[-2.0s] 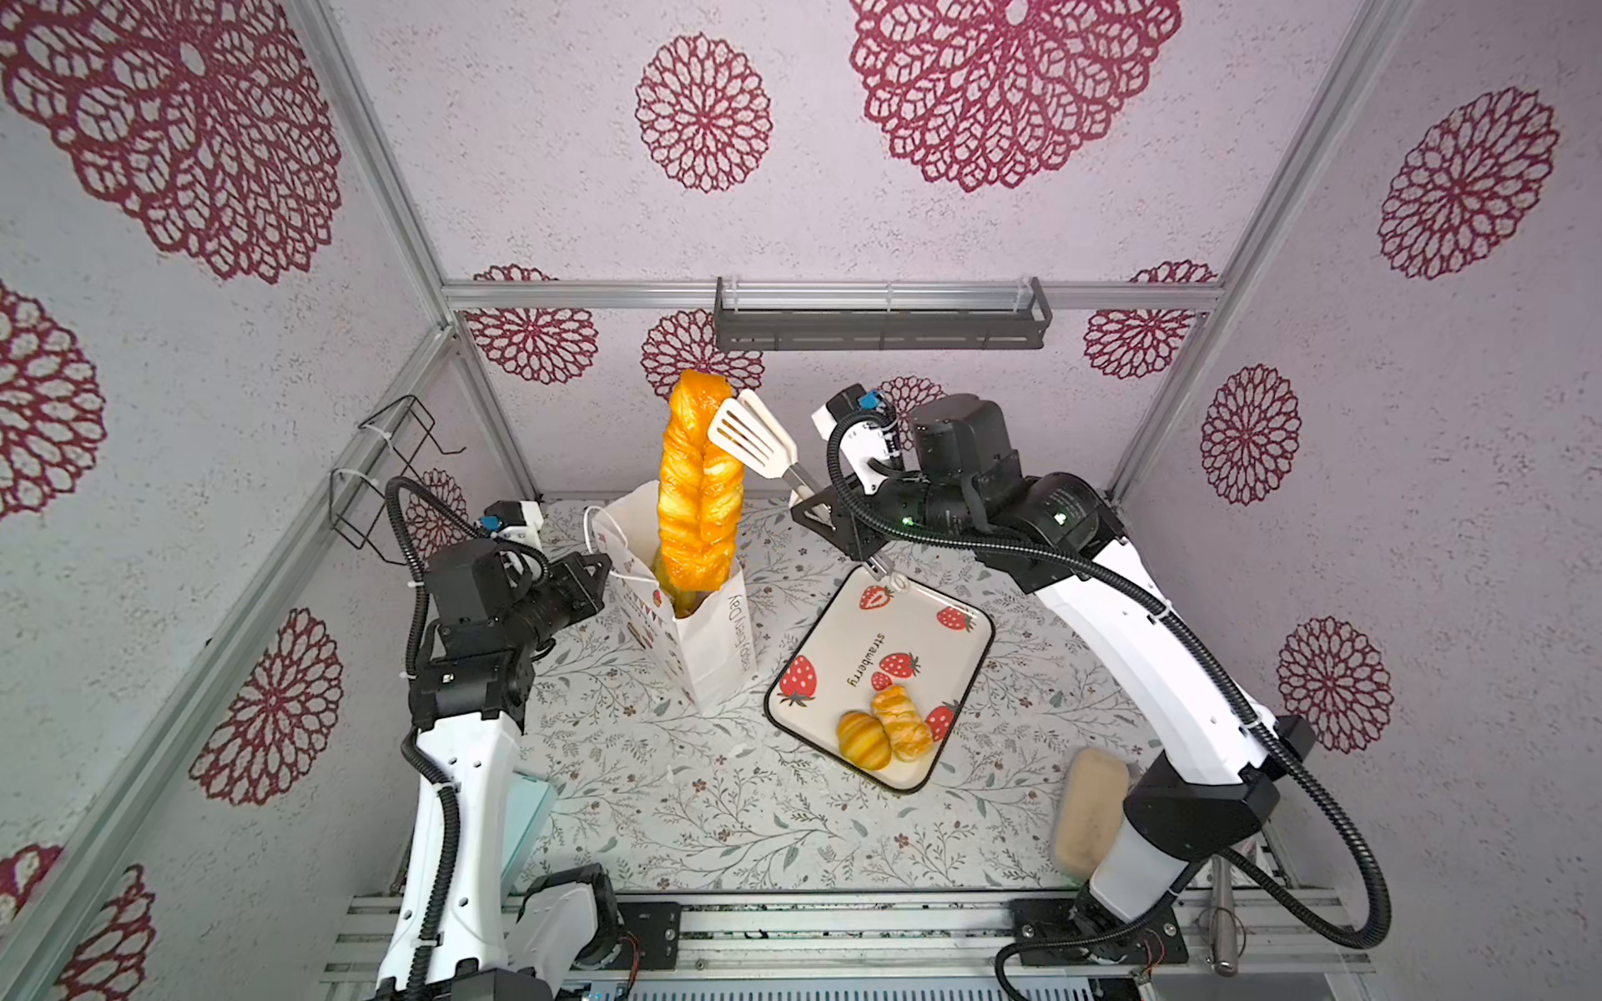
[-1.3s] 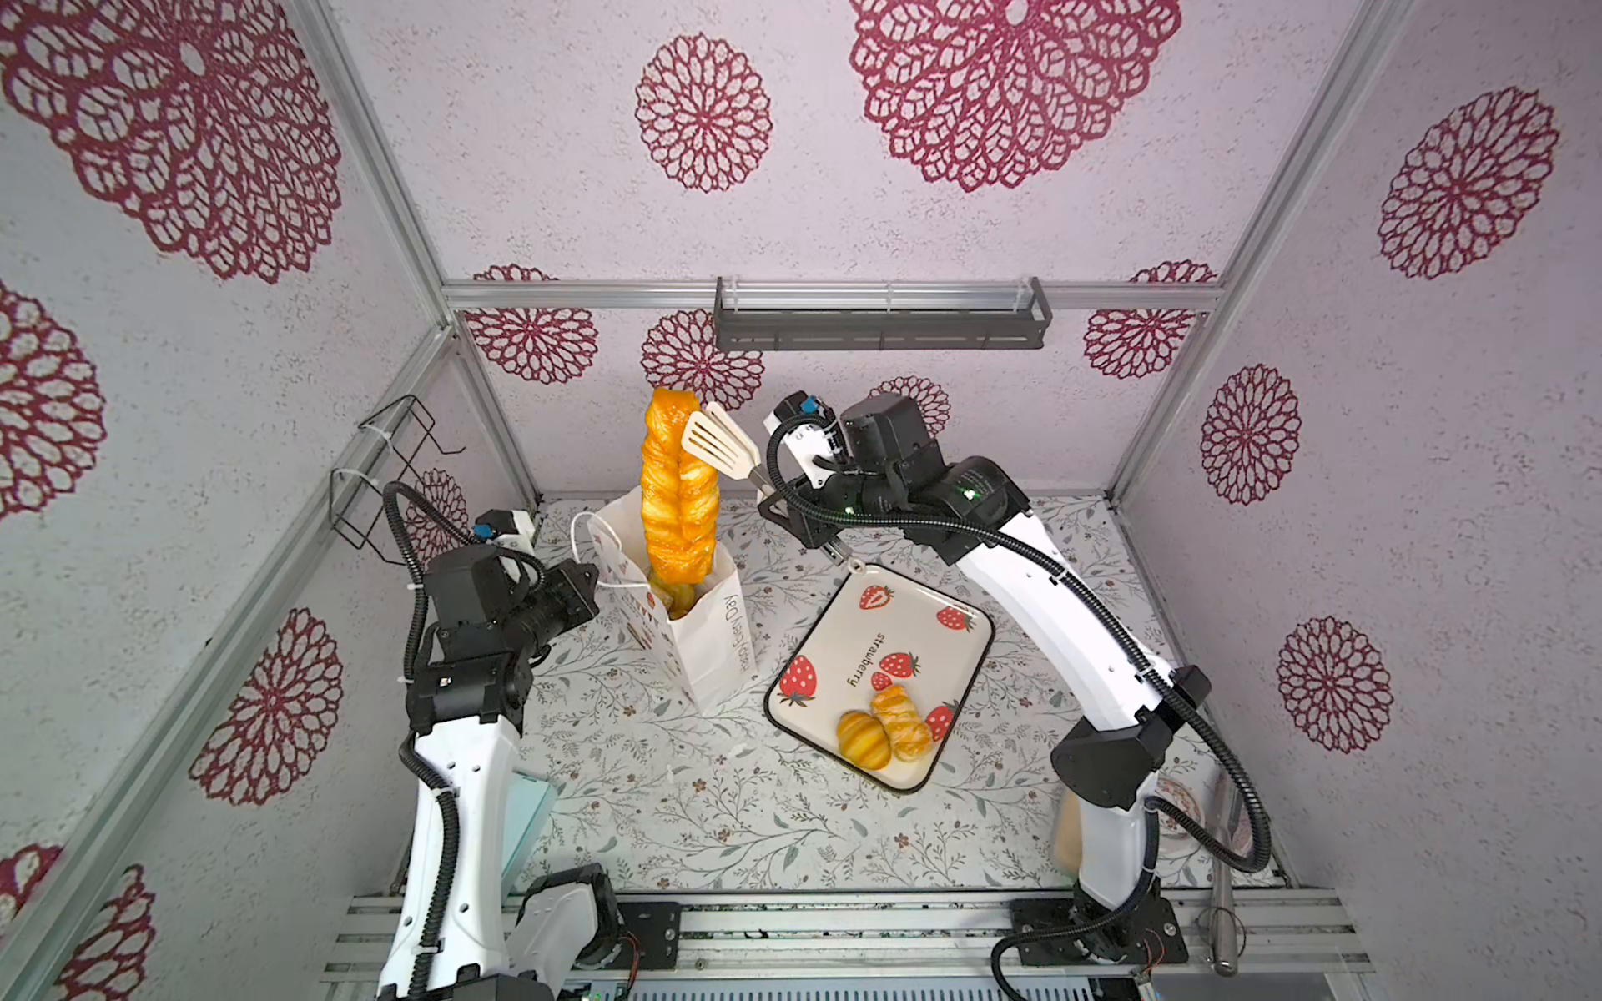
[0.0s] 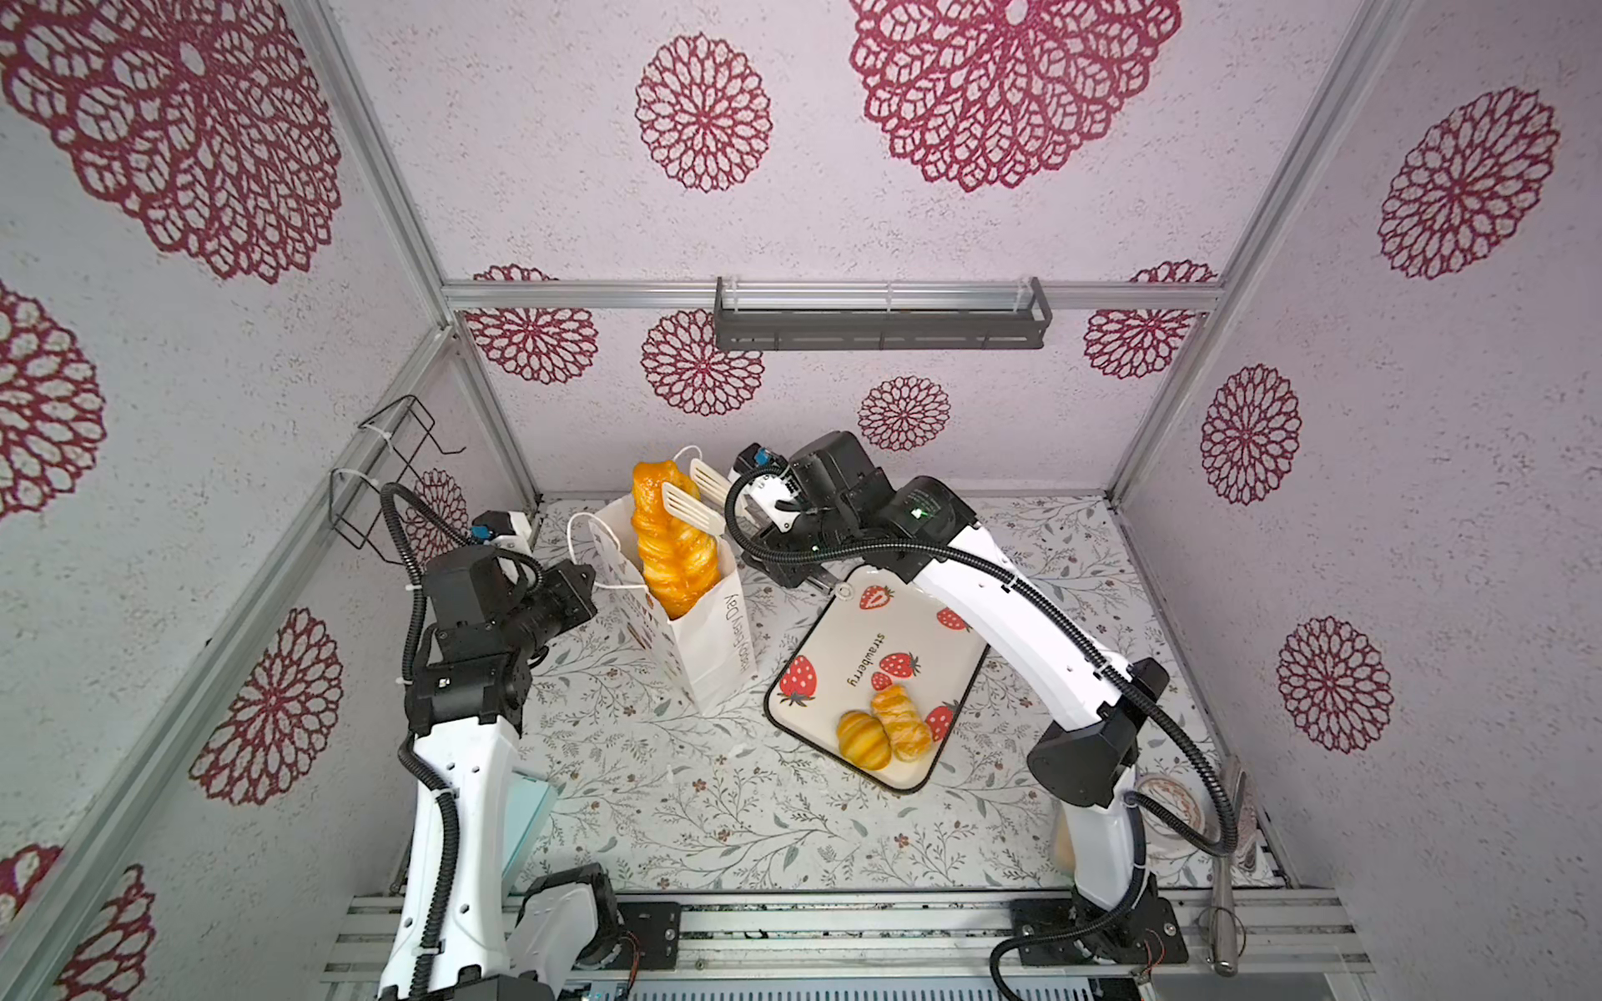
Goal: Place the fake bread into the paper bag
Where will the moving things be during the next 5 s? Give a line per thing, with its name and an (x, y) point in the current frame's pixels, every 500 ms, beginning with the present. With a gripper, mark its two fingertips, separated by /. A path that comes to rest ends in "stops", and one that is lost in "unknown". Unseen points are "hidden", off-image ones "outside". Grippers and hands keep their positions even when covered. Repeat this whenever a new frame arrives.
long braided bread loaf: (673, 548) (676, 591) stops
tongs with white slotted tips: (746, 531) (751, 533) (768, 536) (820, 565) (857, 601) (894, 644) (921, 687) (931, 714) stops
robot's right gripper: (744, 559)/(766, 540) (741, 563)/(765, 542) (767, 566)/(792, 544) (815, 593)/(842, 572) (850, 625)/(879, 608) (892, 664)/(925, 650) (915, 713)/(951, 702) (925, 744)/(961, 736) (923, 751)/(958, 745) (923, 754)/(957, 749) (922, 758)/(950, 755)

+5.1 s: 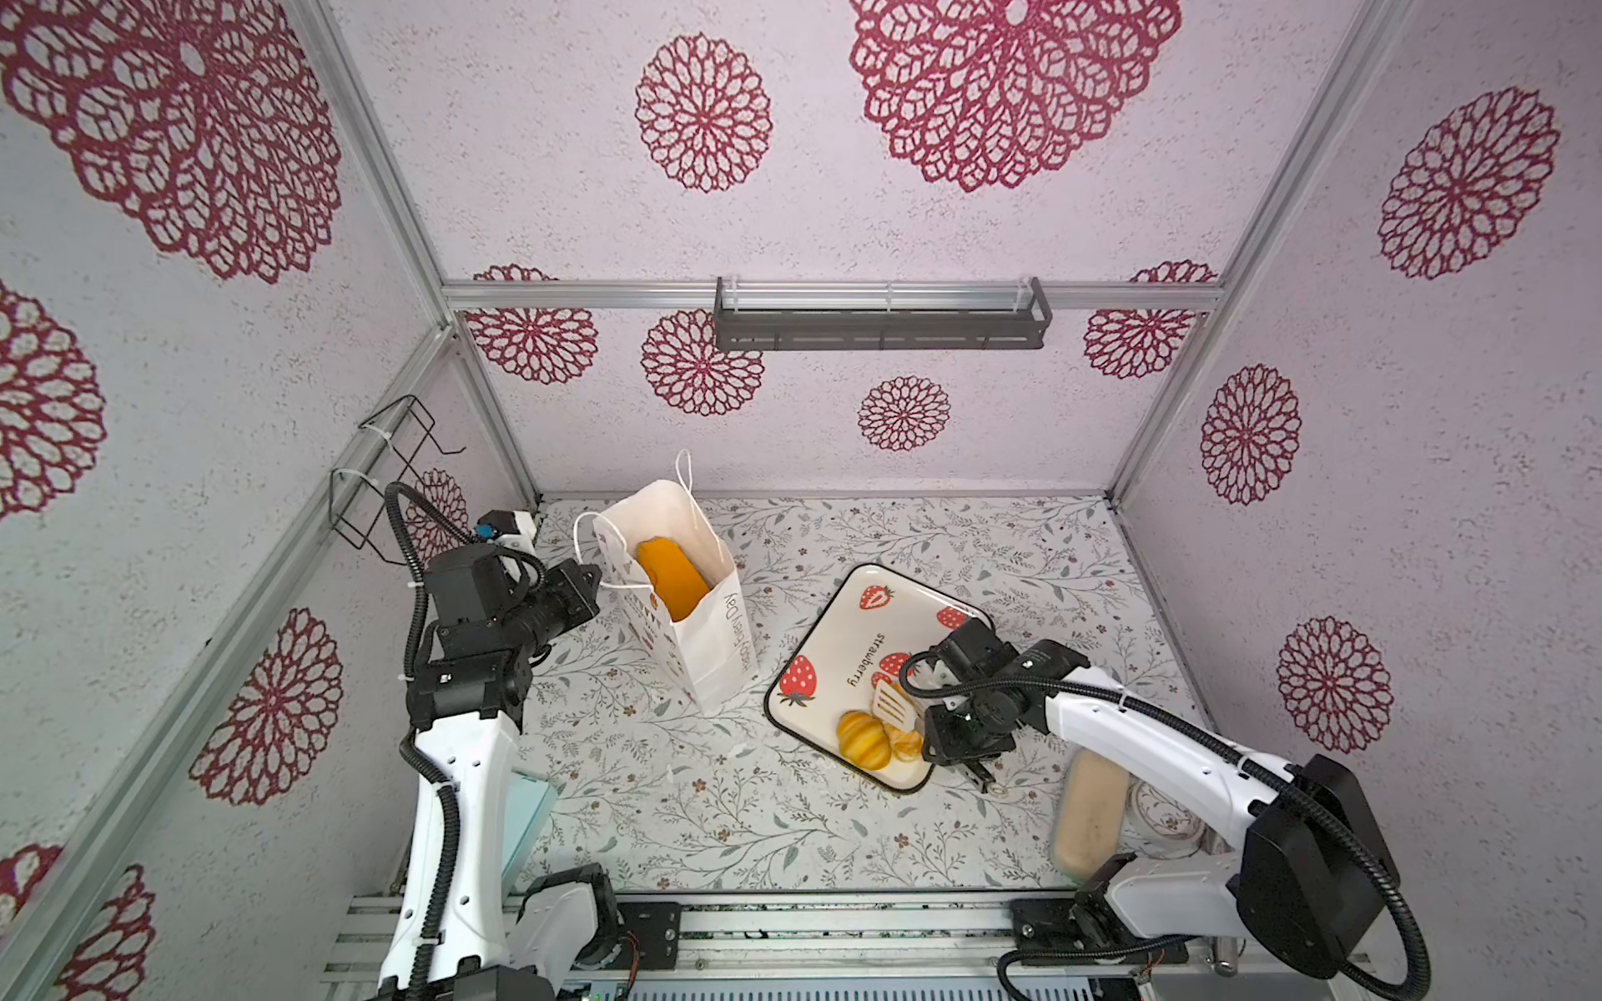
small twisted bread roll: (901, 726) (896, 689) (882, 632) (863, 583) (833, 557) (795, 543) (738, 546) (688, 551) (682, 544) (691, 572) (696, 594)
tongs with white slotted tips: (929, 728) (925, 696) (914, 648) (899, 606) (873, 582) (838, 567) (786, 563) (736, 561) (724, 554) (728, 554) (742, 552)
robot's right gripper: (925, 757)/(948, 754) (925, 721)/(945, 720) (907, 668)/(927, 666) (896, 630)/(915, 628) (868, 604)/(887, 600) (835, 590)/(854, 584) (785, 594)/(803, 585) (739, 592)/(757, 582) (728, 587)/(749, 576) (724, 593)/(754, 578) (730, 589)/(761, 573)

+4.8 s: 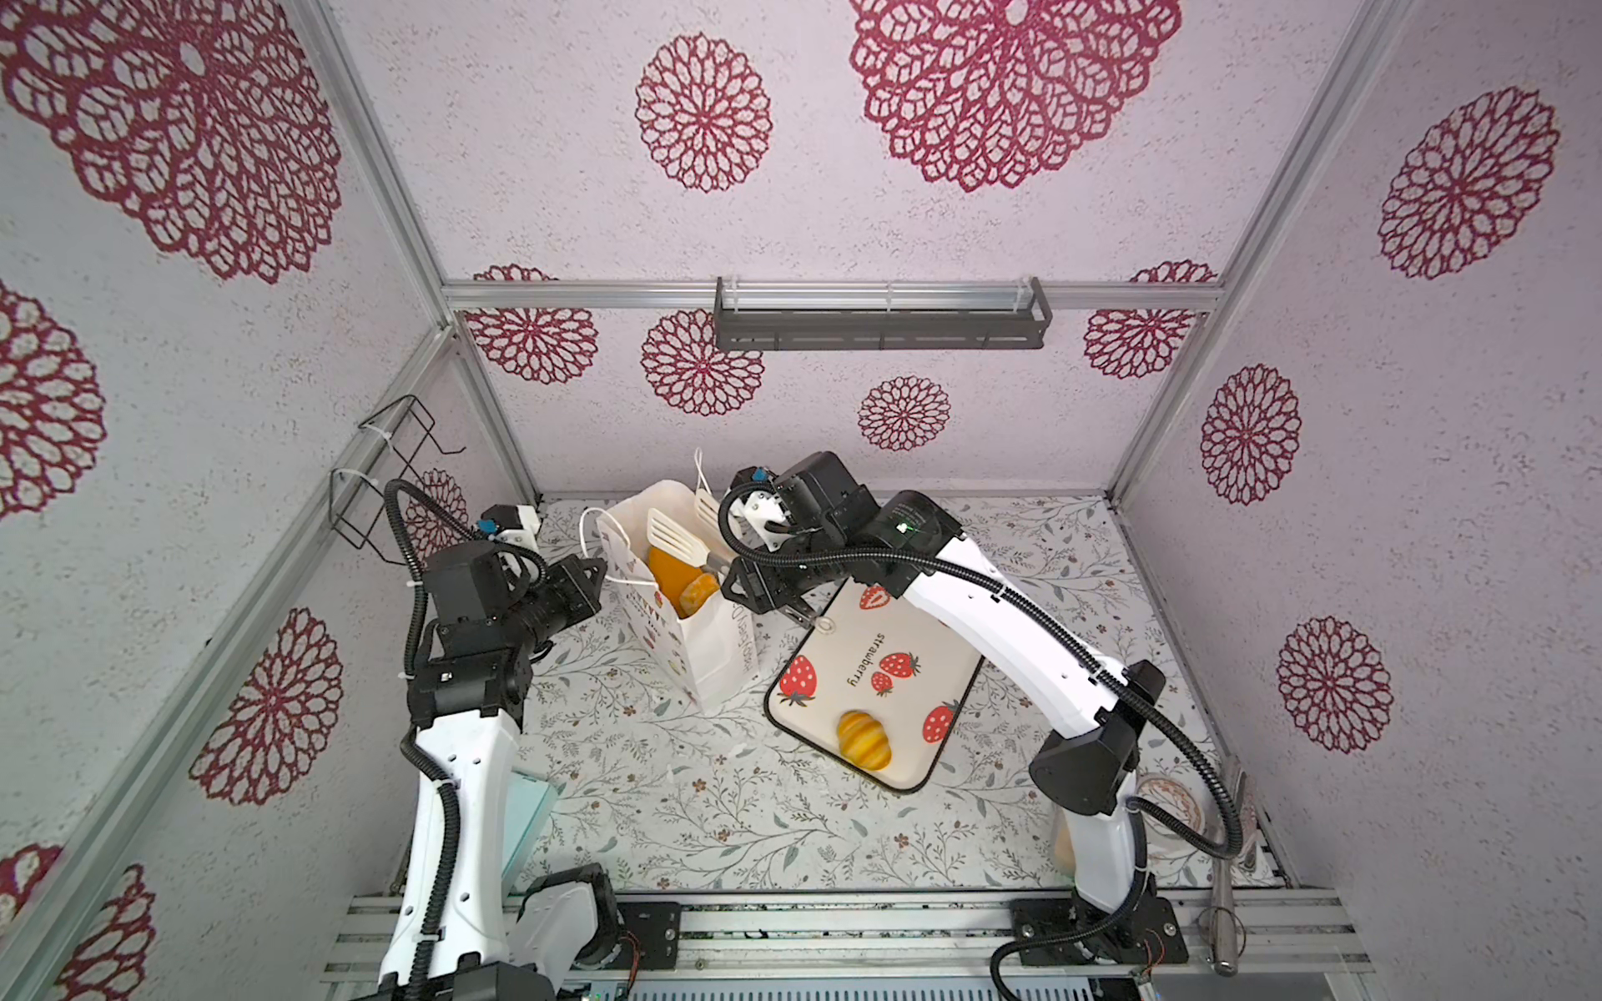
tongs with white slotted tips: (731, 553) (758, 551) (793, 561) (838, 591) (868, 612) (886, 643) (897, 677) (902, 710) (902, 733) stops
robot's right gripper: (725, 591)/(757, 575) (749, 586)/(780, 570) (785, 595)/(818, 578) (828, 624)/(862, 609) (858, 647)/(891, 635) (871, 671)/(904, 660) (889, 711)/(924, 699) (898, 746)/(937, 734) (892, 771)/(930, 757) (892, 786)/(931, 772) (893, 789)/(930, 776)

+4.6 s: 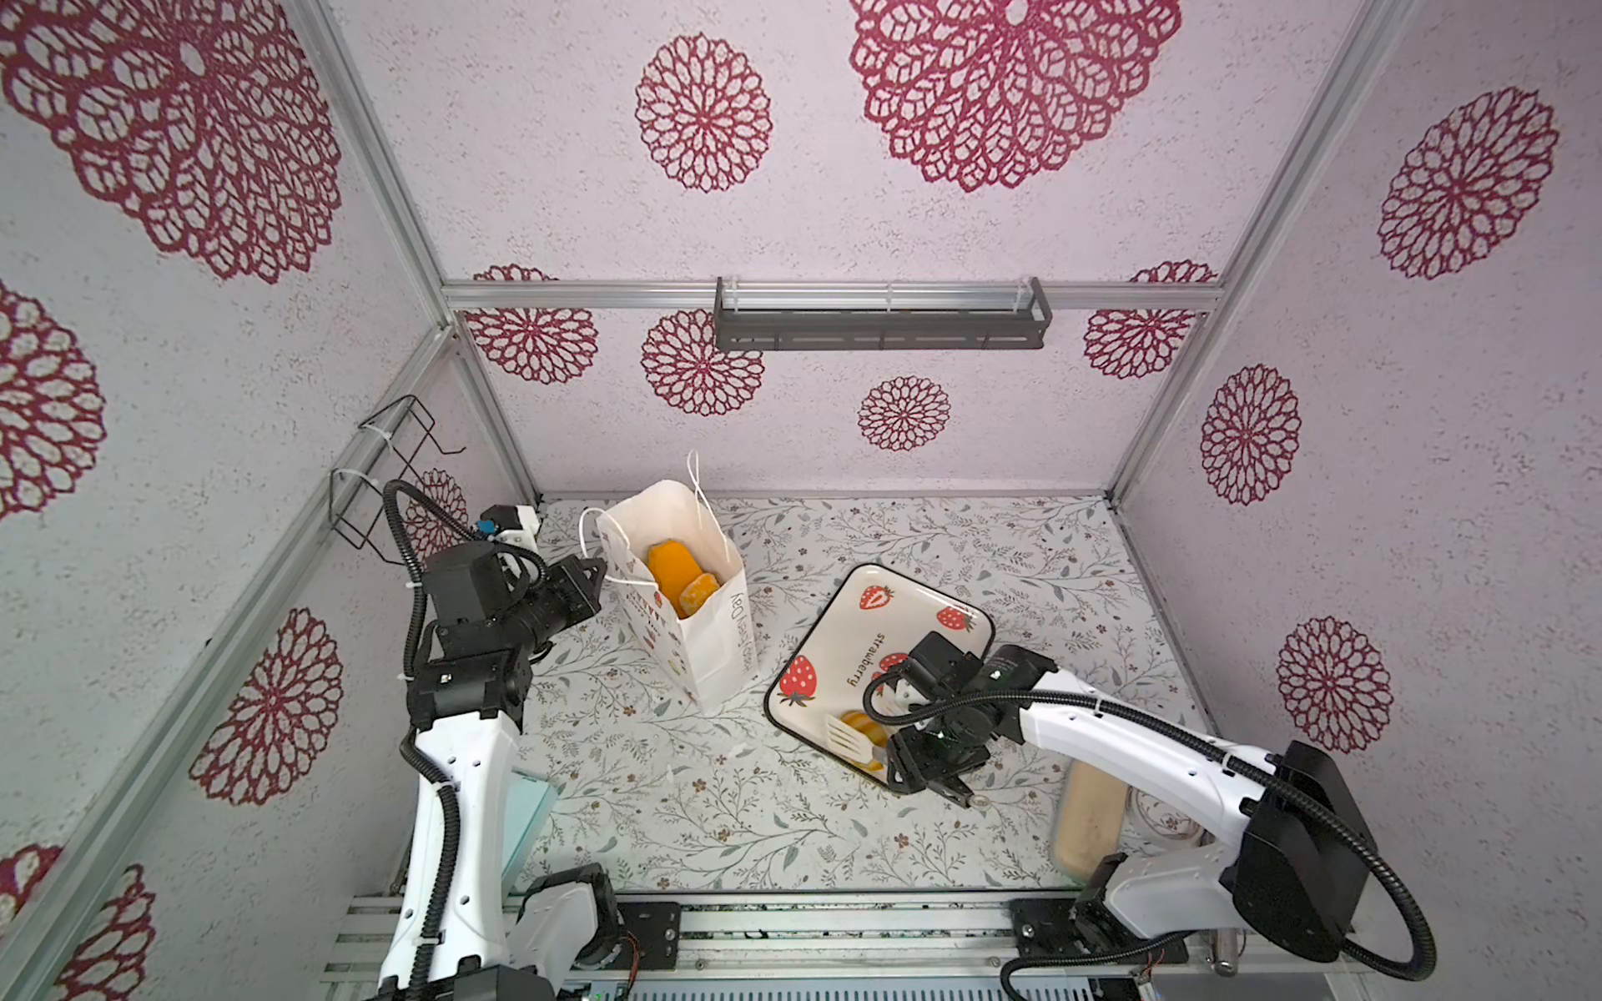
striped oval bread bun: (864, 736) (860, 712) (857, 689) (840, 638) (823, 586) (801, 541) (755, 516) (694, 514) (660, 509) (659, 503) (667, 530)
tongs with white slotted tips: (896, 753) (894, 734) (891, 716) (878, 671) (863, 625) (845, 585) (804, 560) (749, 551) (713, 544) (707, 535) (710, 531)
robot's right gripper: (891, 786)/(929, 772) (895, 788)/(929, 776) (893, 748)/(918, 739) (877, 695)/(901, 687) (860, 651)/(885, 643) (845, 612)/(869, 604) (804, 588)/(828, 578) (742, 587)/(765, 574) (712, 577)/(735, 565) (709, 562)/(733, 551) (705, 565)/(733, 554)

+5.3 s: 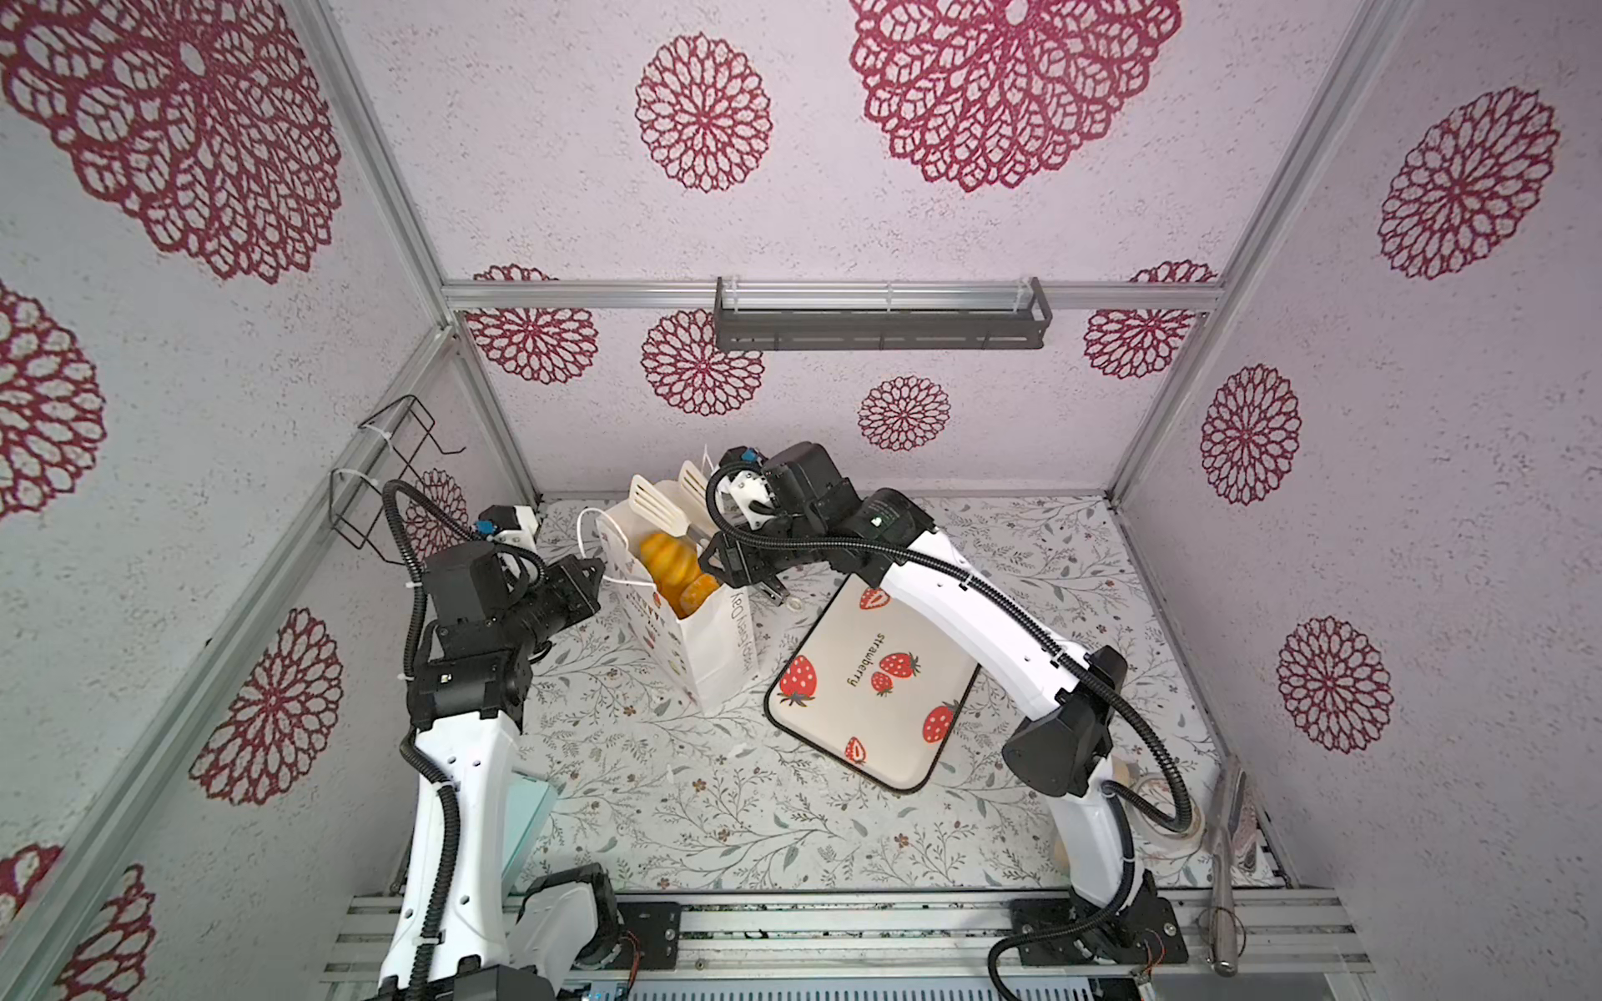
tongs with white slotted tips: (708, 531) (716, 524) (723, 518) (788, 515) (877, 529) (966, 543) (1003, 564) (1030, 585) (1038, 604) (1026, 610) (1019, 606)
robot's left gripper: (598, 565)/(600, 564) (598, 565)/(600, 564) (593, 567)/(605, 561) (584, 574)/(619, 557) (583, 603)/(634, 581) (582, 640)/(640, 614) (570, 662)/(632, 632) (559, 667)/(621, 635) (552, 664)/(614, 631) stops
robot's right gripper: (702, 562)/(734, 549) (706, 560)/(735, 549) (717, 549)/(747, 537) (743, 541)/(773, 527) (835, 538)/(865, 528) (947, 564)/(976, 567) (1011, 587)/(1039, 599) (1023, 604)/(1051, 617) (1028, 622)/(1056, 635) (1018, 629)/(1045, 641) (1013, 617)/(1044, 631)

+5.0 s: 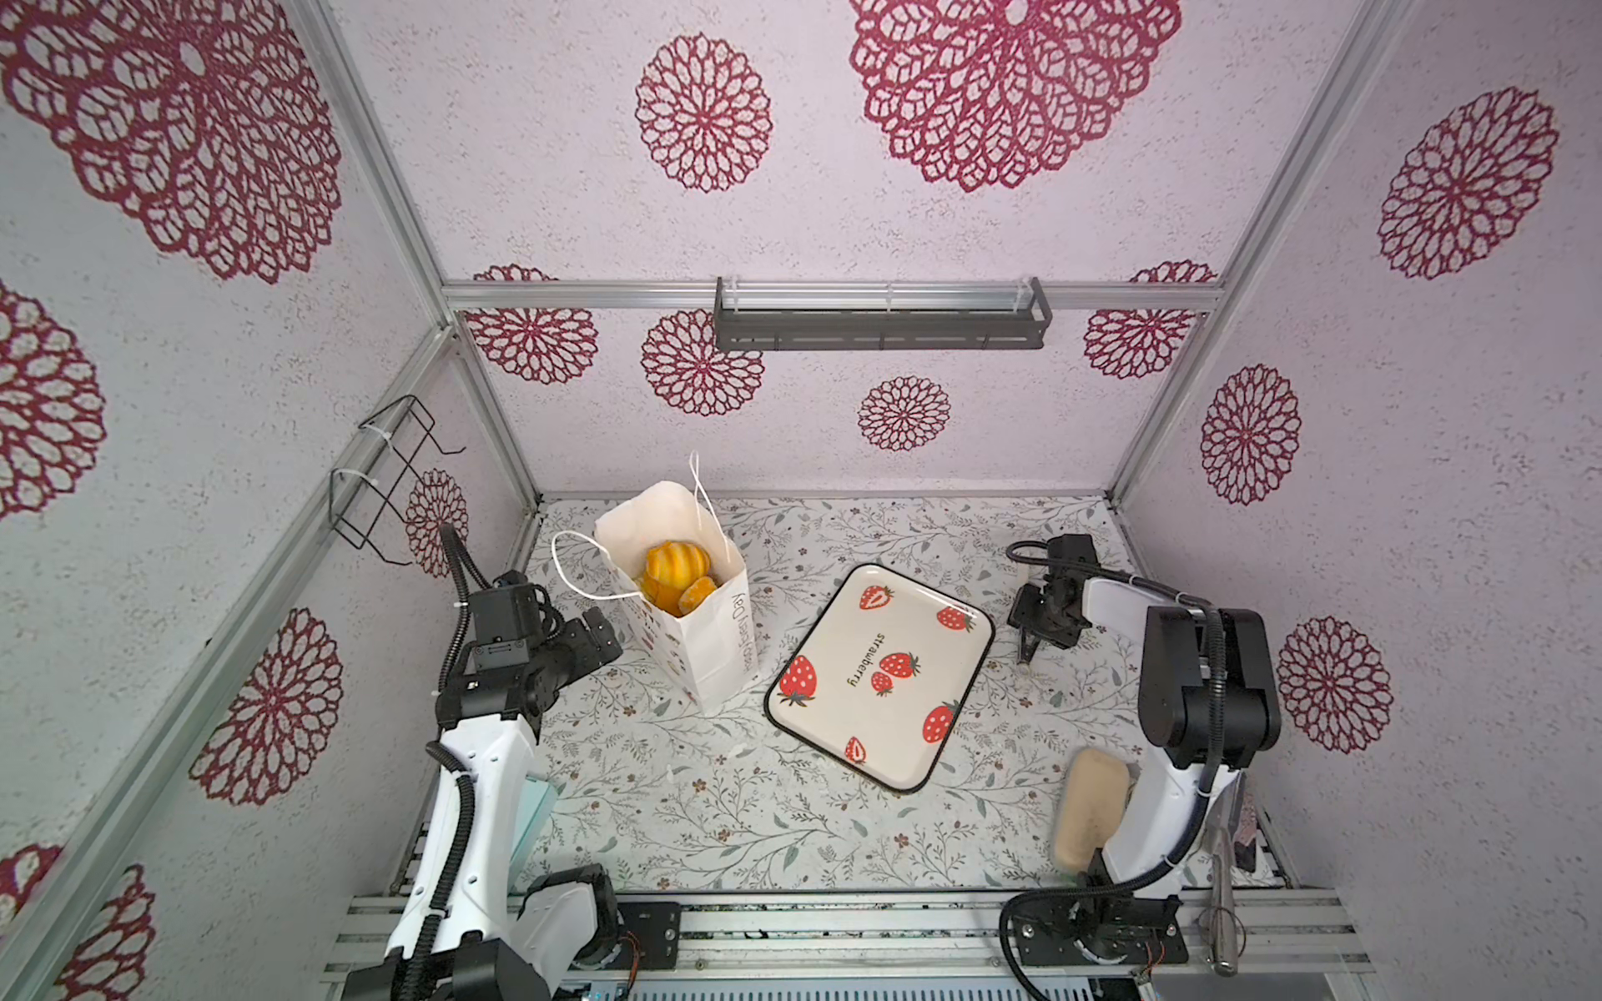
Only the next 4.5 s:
robot's left gripper: (548, 662)/(609, 628) (550, 664)/(610, 630) (554, 665)/(612, 630) (554, 663)/(614, 635) (536, 664)/(601, 639) (551, 648)/(614, 630) (550, 622)/(612, 608) stops
robot's right gripper: (1014, 618)/(1044, 632) (1004, 609)/(1052, 630) (1012, 610)/(1066, 634) (1028, 622)/(1087, 647) (1043, 633)/(1104, 659) (1043, 627)/(1108, 646) (1043, 629)/(1109, 643) (1044, 627)/(1109, 639) (1037, 627)/(1101, 636) (1030, 633)/(1093, 639)

